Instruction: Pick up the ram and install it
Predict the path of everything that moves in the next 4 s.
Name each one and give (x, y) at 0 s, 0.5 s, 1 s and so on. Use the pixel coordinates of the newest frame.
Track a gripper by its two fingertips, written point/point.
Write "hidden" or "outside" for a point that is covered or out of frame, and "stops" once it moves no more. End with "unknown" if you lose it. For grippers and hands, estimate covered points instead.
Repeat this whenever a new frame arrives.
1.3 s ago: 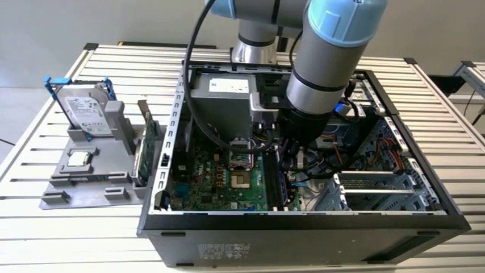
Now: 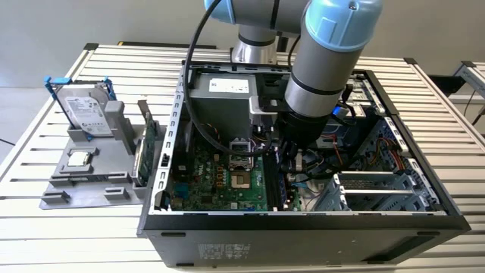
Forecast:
gripper: (282, 172)/(282, 172) (282, 172)/(282, 172) (282, 172)/(282, 172) (282, 171)/(282, 171) (283, 168)/(283, 168) (285, 163)/(285, 163) (286, 159)/(286, 159) (288, 156)/(288, 156) (289, 153)/(289, 153)

